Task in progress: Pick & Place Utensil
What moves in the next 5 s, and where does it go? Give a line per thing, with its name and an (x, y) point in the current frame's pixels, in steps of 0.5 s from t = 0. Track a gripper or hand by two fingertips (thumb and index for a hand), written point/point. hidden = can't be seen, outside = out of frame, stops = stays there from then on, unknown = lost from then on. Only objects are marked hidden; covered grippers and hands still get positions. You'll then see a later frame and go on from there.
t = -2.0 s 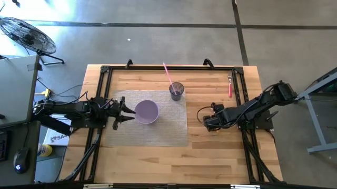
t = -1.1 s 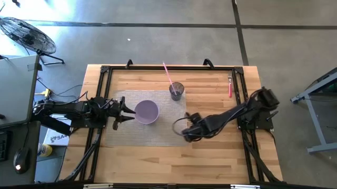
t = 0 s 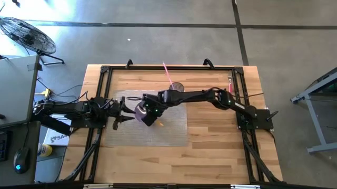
pink-handled fork: (230, 87) (230, 87) (230, 87) (230, 87) (230, 87) (230, 87) (230, 87) (230, 87) (230, 87) (229, 88) (218, 100)
right gripper: (153, 116)/(151, 118) (154, 114)/(152, 119) (169, 116)/(166, 122) (186, 119)/(183, 125) (203, 122)/(200, 129) (221, 104)/(220, 111) (226, 93)/(224, 101) (228, 92)/(226, 97) (229, 90)/(228, 93) (230, 91)/(227, 92) (220, 102)/(218, 104)

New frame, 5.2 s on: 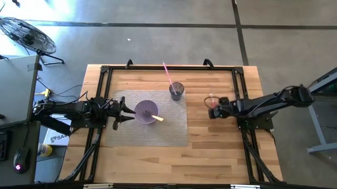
pink-handled fork: (214, 104) (203, 124) (194, 126) (194, 127) (195, 127) (194, 127) (191, 127) (173, 128) (158, 112) (153, 108) (152, 108)
right gripper: (216, 107)/(214, 109) (206, 125)/(204, 128) (197, 128)/(195, 130) (197, 128)/(195, 130) (197, 128)/(195, 130) (197, 128)/(195, 130) (194, 128)/(192, 130) (177, 129)/(176, 131) (162, 112)/(160, 114) (157, 108)/(156, 110) (155, 108)/(154, 111)

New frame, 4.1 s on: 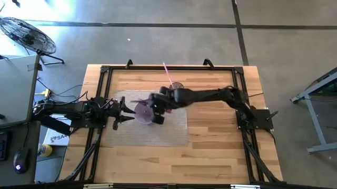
right gripper: (158, 108)/(157, 110) (157, 108)/(156, 110) (155, 108)/(154, 111) (153, 109)/(152, 112) (154, 109)/(152, 114) (153, 108)/(151, 114) (156, 113)/(155, 120) (158, 115)/(158, 121) (182, 112)/(182, 115) (204, 110)/(204, 112) (216, 109)/(216, 111)

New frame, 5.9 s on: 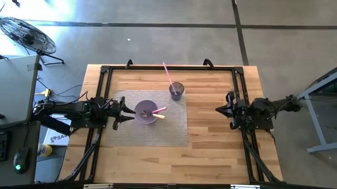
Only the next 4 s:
left gripper: (136, 113)/(135, 118) (136, 113)/(135, 118) (135, 117)/(133, 122) (133, 115)/(131, 120) (134, 106)/(133, 111) stops
human hand: outside outside outside outside outside (28, 163)/(10, 161) (28, 163)/(12, 160) (28, 164)/(14, 158) (28, 164)/(16, 157)

